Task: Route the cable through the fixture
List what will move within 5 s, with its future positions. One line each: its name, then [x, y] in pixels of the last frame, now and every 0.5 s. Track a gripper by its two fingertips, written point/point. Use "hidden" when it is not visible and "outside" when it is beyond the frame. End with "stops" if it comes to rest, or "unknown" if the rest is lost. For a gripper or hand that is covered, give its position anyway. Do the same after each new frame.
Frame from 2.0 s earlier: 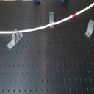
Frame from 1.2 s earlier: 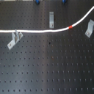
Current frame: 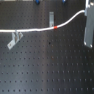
robot gripper: [85, 15]/[86, 16] [84, 20]/[85, 21] [85, 21]/[86, 22] [85, 21]/[86, 22] [85, 21]/[86, 22] [84, 22]/[85, 23] [86, 22]/[87, 22] [88, 21]/[89, 22] [88, 21]/[89, 22] [87, 21]/[88, 22] [86, 21]/[87, 22]

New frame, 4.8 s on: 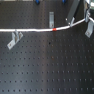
white cable with red band: [48, 30] [48, 30] [48, 31] [48, 32] [48, 32] [48, 32] [48, 32] [48, 32] [47, 33] [50, 32] [52, 31]
robot gripper: [86, 21]/[87, 22] [86, 21]/[87, 22] [86, 22]/[87, 23] [86, 24]/[87, 25] [86, 25]/[87, 26] [86, 26]/[87, 27] [86, 27]/[87, 28] [86, 29]/[87, 30] [85, 31]/[85, 32] [80, 22]/[81, 23] [77, 16]/[78, 17]

